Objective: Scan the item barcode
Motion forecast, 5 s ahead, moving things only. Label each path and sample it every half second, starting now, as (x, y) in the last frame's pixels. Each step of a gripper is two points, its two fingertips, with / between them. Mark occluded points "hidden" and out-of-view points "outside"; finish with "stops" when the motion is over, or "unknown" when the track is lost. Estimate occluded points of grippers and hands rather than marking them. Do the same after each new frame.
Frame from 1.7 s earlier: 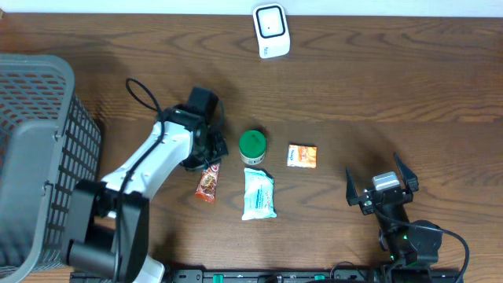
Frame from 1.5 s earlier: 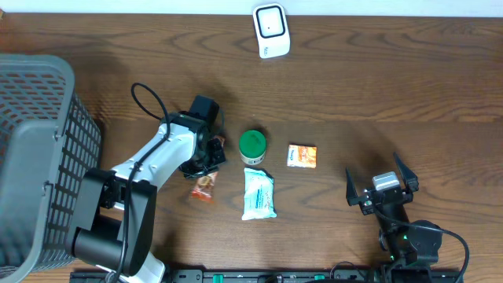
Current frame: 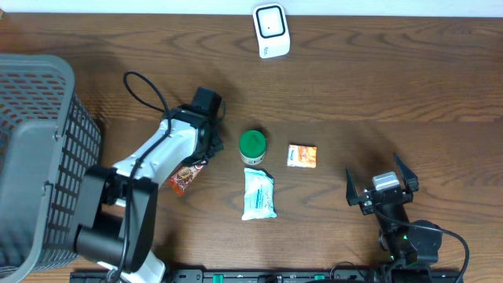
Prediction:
robot's left gripper: (201, 154)/(202, 154) (196, 148)/(197, 147) (197, 163)/(198, 163) (190, 141)/(192, 140) outside/(45, 16) outside outside outside outside outside outside
robot's right gripper: (348, 168)/(391, 153) (348, 168)/(391, 153) (348, 168)/(391, 153) (348, 168)/(391, 153) (348, 168)/(391, 153) (342, 169)/(384, 153) (337, 146)/(373, 130) (250, 119)/(278, 106) (243, 110)/(284, 108) (235, 133)/(272, 131) (233, 150)/(269, 147)

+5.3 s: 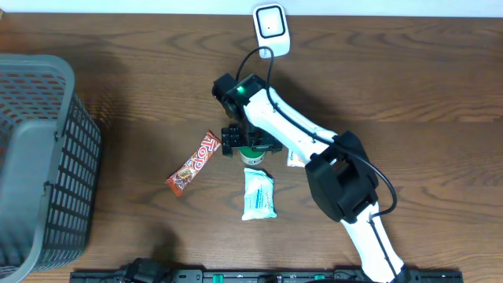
white jar with green lid: (252, 147) (251, 148) (260, 143) (284, 126) (311, 109) (315, 98) hidden hidden hidden hidden hidden
robot's right gripper: (232, 155)/(268, 152) (237, 157)/(263, 157) (248, 157)/(271, 160) (269, 120)/(288, 133) (296, 107)/(312, 123) (299, 78)/(315, 89) (286, 18)/(311, 16) (273, 6)/(297, 5) (271, 7)/(294, 7) (270, 14)/(292, 14) (290, 36)/(314, 35)

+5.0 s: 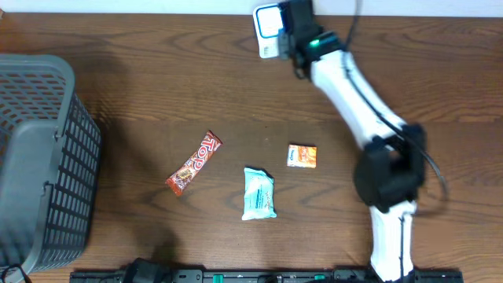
white jar with green lid: hidden hidden (489, 160) (491, 164) (494, 169) stops
small orange packet: (302, 156) (302, 156) (302, 156) (302, 156) (302, 156) (302, 156) (302, 156) (299, 157) (304, 152) (296, 148) (284, 145)
robot's right gripper: (290, 36)/(314, 35) (450, 78)/(473, 97) (485, 138)/(496, 161) (492, 151)/outside outside (337, 103)/(374, 115) (280, 152)/(315, 154) (284, 157)/(310, 160) (294, 151)/(317, 155) (285, 156)/(309, 163) (271, 143)/(290, 148)

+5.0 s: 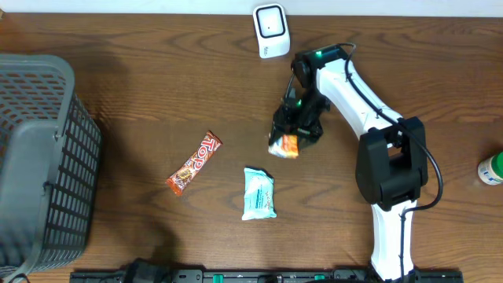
small orange packet: (284, 145) (277, 77) hidden hidden hidden hidden hidden (478, 127) (481, 133) (484, 138) (485, 139)
robot's right gripper: (271, 143)/(290, 148) (268, 45)/(286, 48) outside (260, 13)/(278, 14) (266, 21)/(284, 22) (357, 11)/(380, 14) (468, 89)/(491, 99) (467, 126)/(501, 147) (411, 32)/(444, 57) (262, 144)/(293, 135) (267, 192)/(289, 182)

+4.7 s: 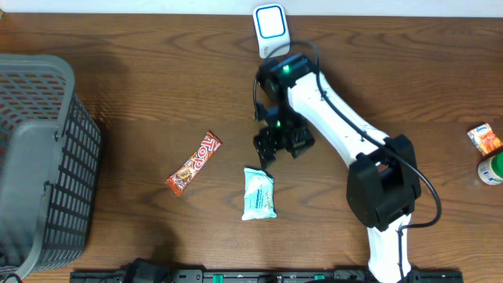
light teal wipes pack: (259, 194) (259, 194) (258, 195) (257, 196) (254, 201) (261, 201) (268, 198) (271, 198) hidden (295, 141) (295, 141)
robot's right gripper: (264, 168)/(291, 158) (261, 191)/(281, 180) (268, 183)/(268, 183) (255, 191)/(277, 176) (256, 193)/(257, 192) (296, 155)/(296, 155) (279, 180)/(290, 175) (245, 215)/(245, 215) (285, 201)/(286, 200) (288, 166)/(305, 165) (276, 147)/(310, 143)

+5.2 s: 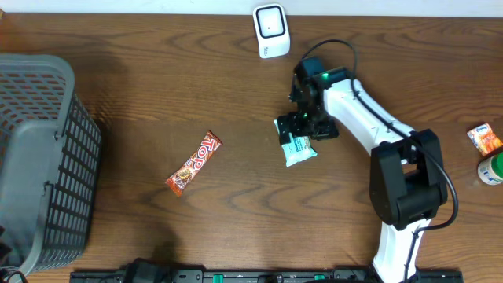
light teal wipes pack: (295, 141) (319, 130) (343, 118) (340, 115) (311, 141) (303, 149) (310, 145) (298, 148) (278, 153) (244, 162) (227, 167)
robot's right gripper: (281, 141)/(315, 137) (299, 149)/(300, 149) (354, 133)/(355, 133) (346, 133)/(347, 133) (299, 159)/(314, 152) (282, 179)/(288, 176) (283, 151)/(306, 144) (300, 140)/(317, 133) (308, 142)/(308, 142) (232, 151)/(232, 151) (235, 163)/(235, 163)

